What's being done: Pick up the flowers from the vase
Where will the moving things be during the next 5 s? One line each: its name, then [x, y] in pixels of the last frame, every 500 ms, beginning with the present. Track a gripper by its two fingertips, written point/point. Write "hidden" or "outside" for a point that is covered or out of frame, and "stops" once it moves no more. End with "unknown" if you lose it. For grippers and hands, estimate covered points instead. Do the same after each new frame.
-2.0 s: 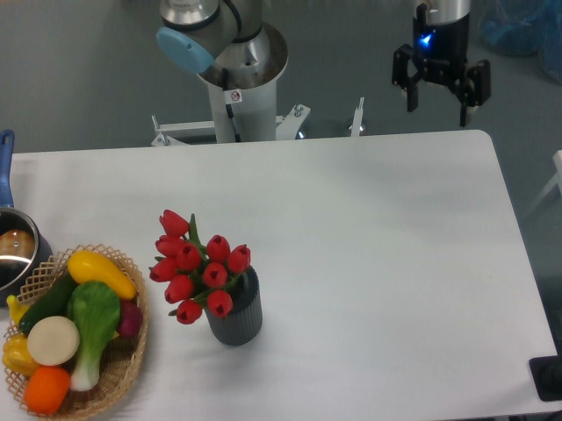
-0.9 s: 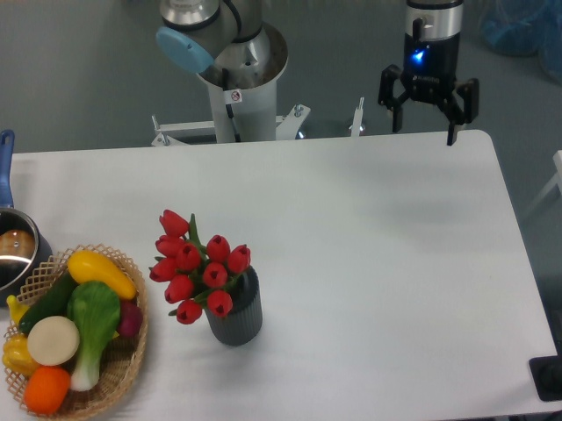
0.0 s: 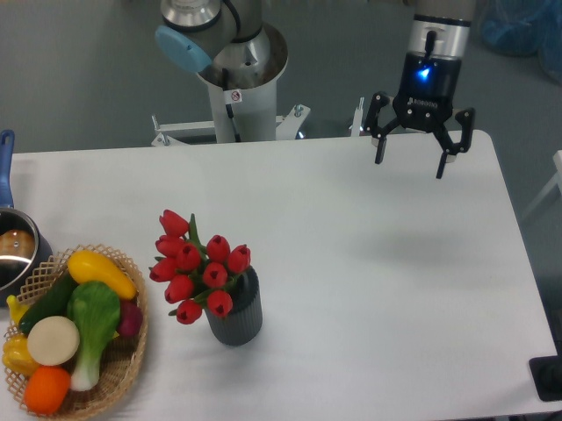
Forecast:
gripper: [436, 176]/[380, 163] [412, 216]/[357, 196] [367, 241]/[316, 213] [323, 261]/[277, 228] [284, 271]/[243, 234] [259, 279]/[223, 240] [246, 280]/[211, 238] [236, 276]/[204, 234] [245, 281]/[211, 240] [252, 285]/[219, 244] [240, 288]/[210, 247]

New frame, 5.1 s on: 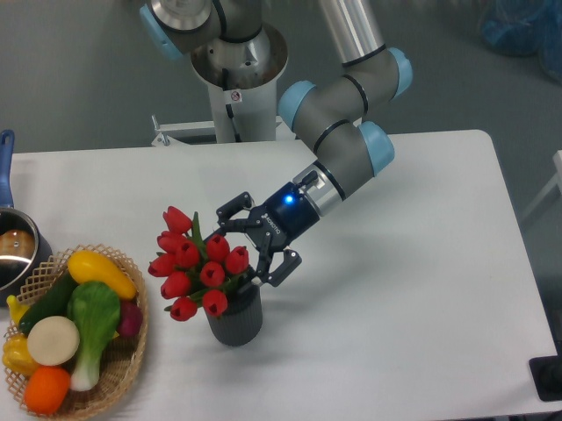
red tulip bouquet: [202, 271] [201, 270] [195, 264] [191, 260] [200, 260] [210, 249] [205, 228] [200, 204] [219, 189] [288, 163] [398, 149]
gripper: [237, 288]/[207, 247] [225, 292]/[197, 250] [214, 290]/[192, 255] [210, 284]/[198, 266] [220, 286]/[207, 268] [227, 278]/[212, 259] [217, 260]/[202, 240] [210, 239]/[194, 218] [230, 228]/[211, 206] [295, 202]/[271, 180] [400, 187]/[372, 169]

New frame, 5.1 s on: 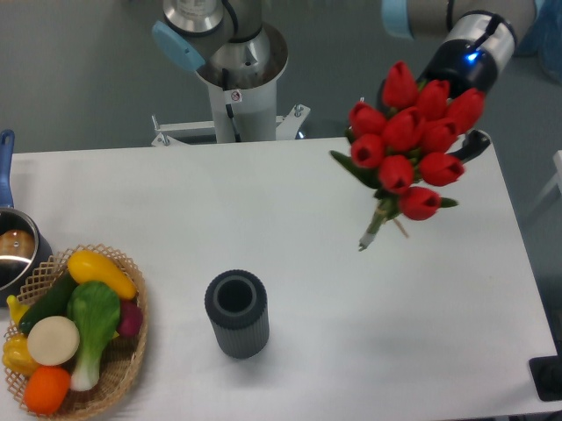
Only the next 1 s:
red tulip bouquet: [411, 147] [435, 144] [436, 145]
gripper: [408, 185]/[381, 168] [430, 181]/[402, 165] [431, 182]/[403, 165]

